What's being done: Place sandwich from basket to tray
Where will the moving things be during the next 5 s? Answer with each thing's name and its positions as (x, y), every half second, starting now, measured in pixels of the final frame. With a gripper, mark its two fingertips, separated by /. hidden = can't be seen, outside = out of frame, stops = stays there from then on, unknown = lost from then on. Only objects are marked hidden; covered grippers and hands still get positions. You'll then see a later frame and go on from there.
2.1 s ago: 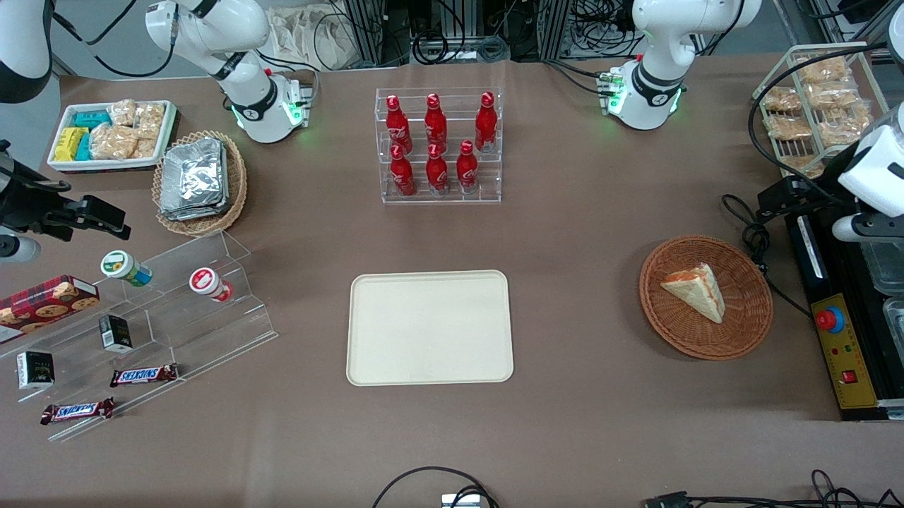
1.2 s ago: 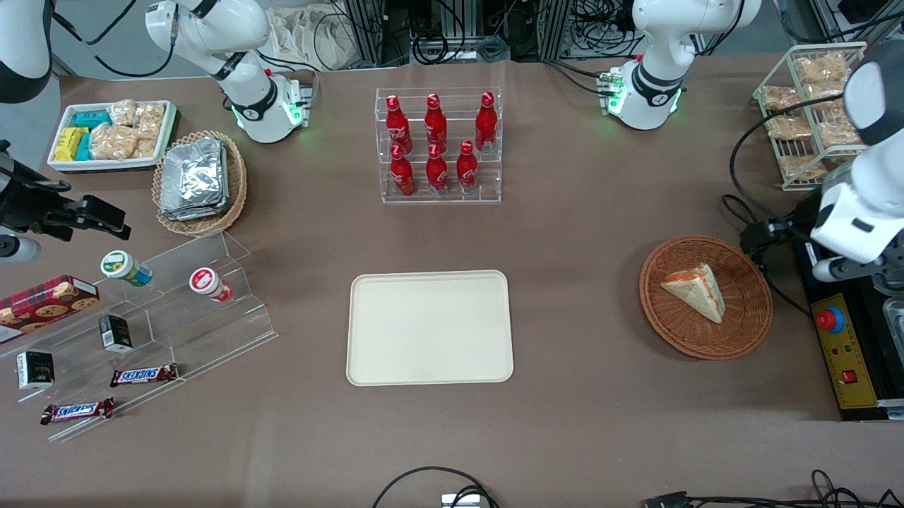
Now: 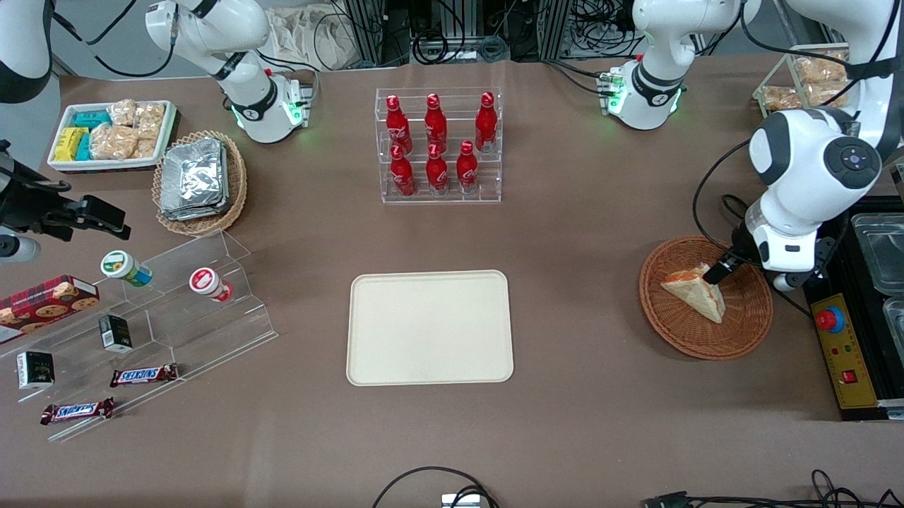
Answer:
triangular sandwich: (696, 291) (696, 291) (696, 291) (696, 291) (698, 294) (691, 297) (680, 300) (653, 310) (600, 321) (541, 328) (500, 328)
gripper: (707, 280)/(734, 254) (696, 285)/(718, 259) (692, 293)/(713, 267) (689, 295)/(704, 276) (693, 292)/(701, 283) (694, 284)/(702, 279) (680, 286)/(690, 285) (658, 289)/(668, 290) (606, 296)/(616, 298) (535, 307)/(545, 308) (493, 311)/(501, 311)

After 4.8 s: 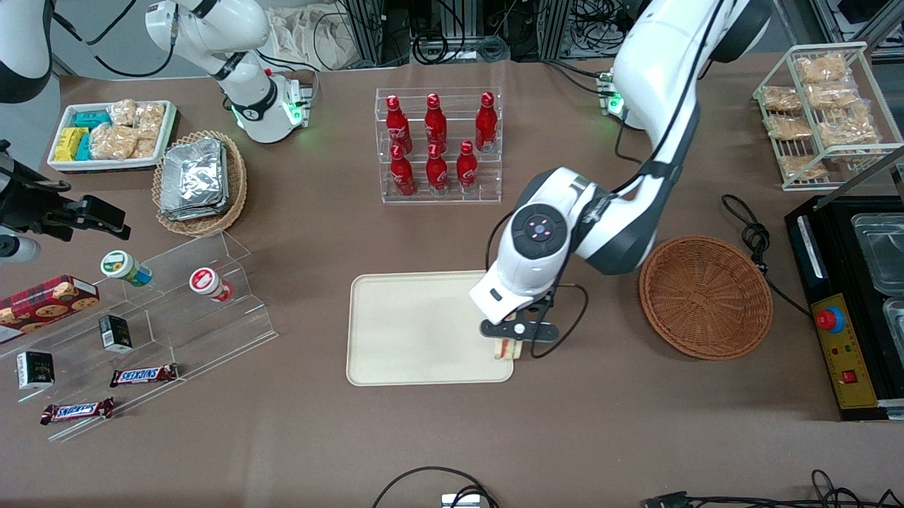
triangular sandwich: (509, 330) (486, 324) stops
gripper: (506, 310)/(515, 311) (480, 308)/(488, 308) (475, 307)/(484, 307) (474, 311)/(488, 311) (460, 314)/(492, 313) (467, 324)/(507, 318) (522, 336)/(567, 323) (584, 341)/(633, 330) (654, 336)/(708, 329) (677, 325)/(732, 318) (713, 317)/(769, 310)

